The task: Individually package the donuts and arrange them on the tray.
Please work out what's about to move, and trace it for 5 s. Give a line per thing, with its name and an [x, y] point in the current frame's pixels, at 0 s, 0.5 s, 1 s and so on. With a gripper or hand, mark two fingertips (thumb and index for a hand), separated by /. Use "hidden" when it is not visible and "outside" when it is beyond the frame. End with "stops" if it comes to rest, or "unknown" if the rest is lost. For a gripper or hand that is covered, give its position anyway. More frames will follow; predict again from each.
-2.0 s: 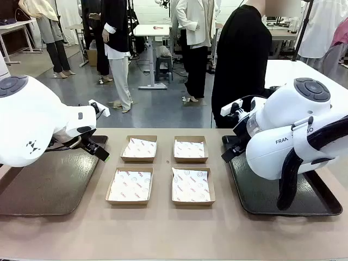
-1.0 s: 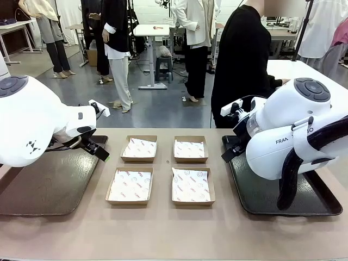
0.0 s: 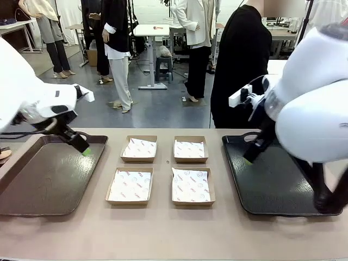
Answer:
small black serving tray: hidden hidden hidden [292, 89] [277, 95] [234, 98] [194, 97] [179, 102] [169, 106] [161, 111] [158, 111]
yellow frosted donut: hidden hidden hidden [278, 85] [257, 90] [215, 90] [181, 88] [169, 91] [160, 94] [149, 98] [146, 99]
purple and white sprinkled donut: hidden hidden hidden [279, 80] [269, 86] [235, 87] [204, 88] [194, 93] [186, 97] [176, 100] [173, 100]
chocolate frosted donut: hidden hidden hidden [299, 89] [275, 95] [227, 97] [182, 96] [165, 100] [155, 104] [146, 109] [143, 111]
red frosted donut: hidden hidden hidden [299, 82] [289, 90] [249, 95] [209, 97] [194, 103] [185, 108] [178, 111] [175, 112]
hand on the left: outside outside outside [296, 97]/[291, 99] [260, 101]/[253, 102] [206, 101]/[201, 101] [164, 95]/[158, 96] [147, 97]/[142, 98] [135, 100]/[129, 102] [123, 105]/[118, 108] [120, 107]/[115, 110]
hand on the right: outside outside outside [288, 76]/[294, 77] [289, 85]/[295, 86] [258, 91]/[263, 92] [225, 95]/[230, 97] [216, 103]/[221, 106] [209, 107]/[215, 111] [201, 111]/[207, 113] [198, 110]/[204, 113]
robot's left gripper: [85, 153]/[68, 140] [70, 152]/[52, 138] [78, 152]/[61, 143] [58, 128]/[58, 143] [11, 118]/[23, 147] [13, 128]/[16, 155] [14, 131]/[15, 157] stops
robot's right gripper: [265, 144]/[247, 162] [287, 148]/[268, 169] [281, 151]/[261, 166] [324, 152]/[313, 136] outside outside stops

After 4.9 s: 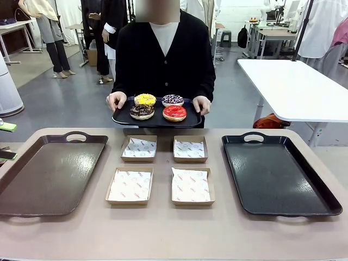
small black serving tray: [157, 113] [162, 107] [169, 103] [174, 100] [173, 99] [171, 99] stops
yellow frosted donut: [145, 100] [149, 97] [156, 93] [161, 90] [160, 91] [158, 90] stops
purple and white sprinkled donut: [173, 101] [176, 97] [182, 94] [186, 91] [184, 91] [182, 90] stops
chocolate frosted donut: [142, 112] [147, 107] [155, 102] [160, 99] [160, 99] [158, 98] stops
red frosted donut: [175, 113] [179, 108] [185, 103] [189, 100] [188, 99] [186, 98] stops
hand on the left: [119, 108]/[114, 110] [125, 104]/[120, 107] [133, 99]/[128, 101] [139, 96]/[135, 99] [139, 96]/[135, 99] [137, 96]/[133, 99] stops
hand on the right: [198, 111]/[203, 114] [201, 106]/[207, 109] [206, 102]/[212, 105] [208, 99]/[214, 102] [207, 98]/[212, 101] [204, 98]/[209, 100] [202, 97]/[208, 99] [201, 97]/[207, 99] [202, 96]/[208, 99] [202, 96]/[208, 98] outside
robot's right gripper: outside outside outside outside [292, 128]/[272, 110] [242, 120]/[218, 113] [227, 133]/[203, 130] [226, 133]/[203, 129] [226, 133]/[203, 130] [223, 135]/[200, 133] [213, 139]/[192, 137]

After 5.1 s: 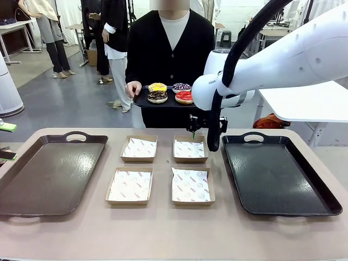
purple and white sprinkled donut: [182, 88] [182, 89] [182, 88] [183, 87] [183, 86] [185, 86] [184, 86] [183, 89] [183, 85] [181, 73] [190, 97]
paper-lined cardboard box: [190, 149] [190, 149] [190, 149] [189, 149] [193, 141] [200, 128] [204, 123] [205, 120] stops
hand on the left: [136, 94]/[133, 97] [138, 95]/[134, 97] [138, 94]/[134, 97] [138, 94]/[134, 97] [138, 93]/[135, 96] [139, 92]/[135, 95] [144, 80]/[140, 83] [166, 84]/[172, 85] [178, 86]/[192, 86] [175, 75]/[192, 74] [182, 97]/[199, 95]
robot's right gripper: [213, 140]/[192, 139] [210, 147]/[196, 146] [207, 147]/[199, 147] [203, 148]/[202, 147] [203, 143]/[203, 143] [216, 122]/[215, 122] [222, 113]/[221, 113] stops

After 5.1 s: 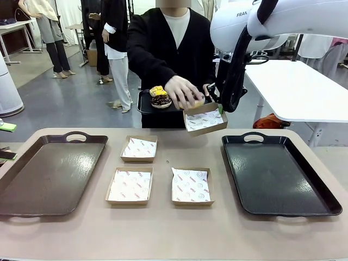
small black serving tray: [174, 100] [174, 102] [170, 102] [164, 104] [160, 105] [163, 103] [170, 100] [174, 98] [175, 96] stops
yellow frosted donut: [159, 91] [158, 94] [156, 93] [151, 94] [147, 95] [149, 94] [156, 91] [160, 88] [161, 87] stops
purple and white sprinkled donut: [192, 101] [206, 117] [202, 119] [202, 119] [206, 119] [232, 118] [261, 129] [261, 141] stops
chocolate frosted donut: [162, 101] [160, 103] [156, 102] [150, 104] [146, 106] [149, 103] [155, 100] [160, 97] [162, 96] stops
red frosted donut: [189, 99] hidden [185, 101] [179, 103] [175, 105] [178, 103] [184, 100] [189, 97] [190, 96] stops
paper-lined cardboard box: [205, 120] [205, 120] [205, 121] [205, 121] [210, 120] [237, 119] [267, 130] [267, 142] stops
hand on the left: [184, 101]/[201, 99] [199, 114]/[216, 118] [146, 86]/[140, 92] [124, 101]/[121, 106] [123, 102]/[120, 106] [127, 100]/[123, 104] [134, 97]/[130, 100] [138, 94]/[135, 97] [140, 92]/[136, 95] stops
hand on the right: [207, 95]/[212, 97] [207, 95]/[212, 98] [204, 97]/[210, 100] [199, 100]/[205, 103] [195, 102]/[201, 105] [198, 99]/[203, 103] [204, 97]/[209, 100] [207, 95]/[212, 99] [209, 94]/[213, 98] stops
robot's left gripper: [14, 131]/[15, 157] [14, 131]/[15, 157] [14, 131]/[15, 157] [14, 131]/[15, 157] [20, 130]/[18, 155] [66, 118]/[49, 134] [104, 128]/[79, 133] [126, 136]/[103, 136] [132, 138]/[110, 137] [134, 141]/[113, 140] [134, 141]/[113, 141]
robot's right gripper: [221, 113]/[221, 113] [221, 113]/[221, 113] [221, 113]/[221, 113] [221, 113]/[221, 113] [222, 113]/[222, 113] [258, 111]/[258, 111] [284, 125]/[284, 125] [281, 141]/[280, 141] stops

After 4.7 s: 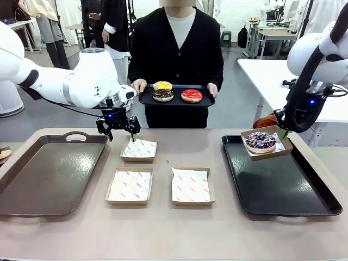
purple and white sprinkled donut: [260, 142] [260, 142] [255, 145] [251, 145] [246, 145] [243, 146] [241, 146] [241, 147] [242, 149] stops
paper-lined cardboard box: [266, 143] [266, 143] [261, 146] [256, 145] [251, 145] [247, 146] [246, 146] [246, 148] [247, 150] stops
paper-lined cardboard box: [139, 149] [139, 149] [139, 149] [139, 149] [139, 149] [139, 149] [139, 149] [139, 149] [139, 149] [138, 145] [138, 136]
robot's left gripper: [134, 141]/[113, 141] [134, 141]/[113, 141] [132, 142]/[110, 142] [134, 146]/[112, 145] [137, 148]/[116, 147] [137, 147]/[116, 147] [132, 148]/[118, 147] [128, 148]/[121, 148] [125, 148]/[124, 148] [124, 148]/[124, 148] [122, 130]/[122, 130]
robot's right gripper: [281, 138]/[281, 138] [281, 138]/[281, 138] [275, 141]/[275, 141] [270, 140]/[270, 140] [266, 141]/[265, 141] [261, 142]/[261, 142] [260, 142]/[260, 142] [267, 142]/[252, 139] [269, 142]/[250, 138] [269, 140]/[248, 135] [291, 134]/[276, 119]

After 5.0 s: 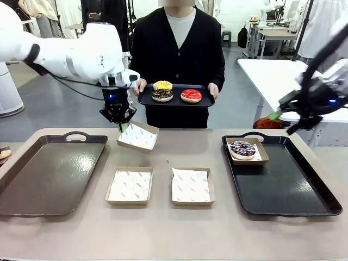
yellow frosted donut: [163, 86] [163, 86] [164, 86] [164, 86] [164, 87] [164, 77] [160, 92] [156, 110] stops
paper-lined cardboard box: [138, 136] [143, 127] [148, 117] [152, 109] stops
hand on the left: [141, 91]/[137, 95] [148, 88]/[150, 90] [155, 86]/[163, 86] [161, 84]/[174, 83] [159, 87]/[174, 89] [160, 78]/[177, 80] [150, 93]/[161, 98] [143, 103]/[152, 109] [141, 93]/[144, 97] [139, 87]/[137, 91] [136, 89]/[133, 92]
robot's left gripper: [122, 130]/[122, 130] [127, 108]/[126, 108] [134, 102]/[134, 102] stops
robot's right gripper: [291, 134]/[276, 119] outside outside stops

